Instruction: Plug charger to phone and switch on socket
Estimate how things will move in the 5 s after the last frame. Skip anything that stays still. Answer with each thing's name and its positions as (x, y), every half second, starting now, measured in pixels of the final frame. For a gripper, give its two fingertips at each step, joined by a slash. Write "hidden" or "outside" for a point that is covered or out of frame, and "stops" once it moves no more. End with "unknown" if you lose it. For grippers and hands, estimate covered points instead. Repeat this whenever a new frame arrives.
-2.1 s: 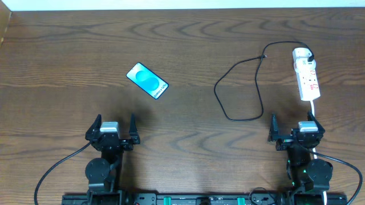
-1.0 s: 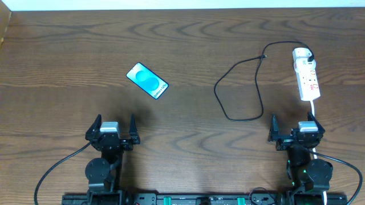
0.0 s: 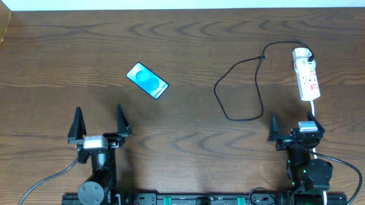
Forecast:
robot's left gripper: (83, 109)/(123, 107) (61, 62)/(110, 61) (67, 23)/(113, 25) (95, 40)/(132, 42) (107, 61)/(139, 58) (104, 64)/(132, 48) (117, 66)/(141, 50) (128, 74)/(150, 58) (130, 77)/(151, 61) (134, 80)/(151, 62) (136, 87)/(152, 70)

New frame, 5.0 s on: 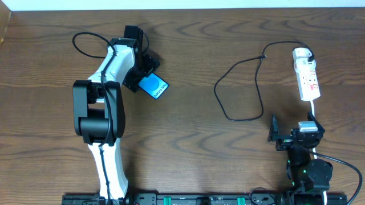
robot's left gripper: (136, 87)/(153, 70) (141, 87)/(157, 72) (142, 89)/(156, 76) (140, 93)/(157, 83) (138, 94)/(159, 81) (139, 94)/(158, 80) (139, 93)/(157, 80) stops

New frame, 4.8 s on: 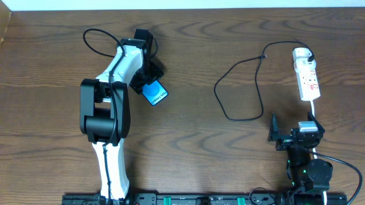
blue-screen smartphone: (149, 85) (148, 87) (148, 89) (152, 83) (171, 81) (190, 76) (192, 74) stops
robot's left gripper: (141, 91)/(155, 80) (140, 92)/(154, 82) (139, 94)/(154, 83) (145, 86)/(161, 75) (167, 85)/(182, 74) (188, 81)/(197, 66) (193, 79)/(199, 61) stops

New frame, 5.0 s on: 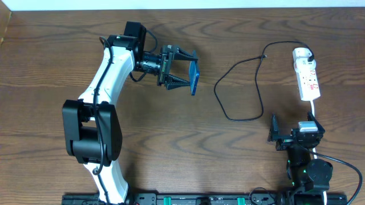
robot's right gripper: (277, 114)/(310, 112) (276, 114)/(308, 113) (288, 107)/(290, 118) (287, 106)/(293, 110) (285, 94)/(302, 95) (245, 63)/(268, 66) (189, 69)/(223, 66) (181, 74)/(203, 74) (187, 72)/(200, 74) (190, 73)/(197, 73) (193, 75)/(197, 76)

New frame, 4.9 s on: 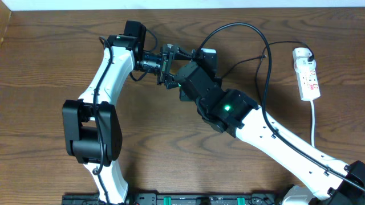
blue-screen smartphone: hidden hidden hidden (234, 64) (230, 66) (223, 70) (217, 74) (209, 80) (201, 84) (195, 88) (195, 87)
robot's left gripper: (193, 79)/(199, 59) (193, 79)/(199, 60) (193, 78)/(199, 59) (172, 69)/(177, 45) (144, 90)/(158, 68) (131, 104)/(160, 97) (156, 105)/(171, 88) (189, 88)/(197, 69) (191, 88)/(197, 69) (195, 86)/(198, 76) (195, 86)/(197, 77)
robot's right gripper: (192, 74)/(196, 74) (196, 77)/(196, 77) (197, 78)/(197, 78) (231, 70)/(231, 70) (236, 64)/(236, 64) (228, 73)/(228, 73) (227, 80)/(227, 80) (216, 85)/(216, 85) (206, 90)/(206, 90) (203, 91)/(203, 91) (202, 91)/(202, 91)

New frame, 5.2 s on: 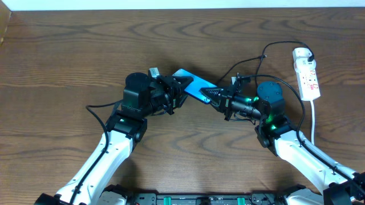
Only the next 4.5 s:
blue-screen smartphone: (195, 87) (193, 87) (192, 87) (191, 87) (186, 82) (179, 82) (183, 90) (187, 95) stops
robot's left gripper: (195, 85)/(197, 78) (195, 85)/(196, 79) (195, 84)/(196, 81) (195, 83)/(195, 82) (194, 82)/(194, 81) (170, 75)/(170, 75) (186, 91)/(186, 90) stops
robot's right gripper: (202, 91)/(202, 91) (201, 91)/(201, 91) (200, 91)/(200, 91) (200, 91)/(200, 92) (197, 94)/(196, 102) (209, 88)/(214, 96) (232, 96)/(249, 105) (248, 48)/(276, 59) (240, 60)/(260, 69) (238, 56)/(250, 66)

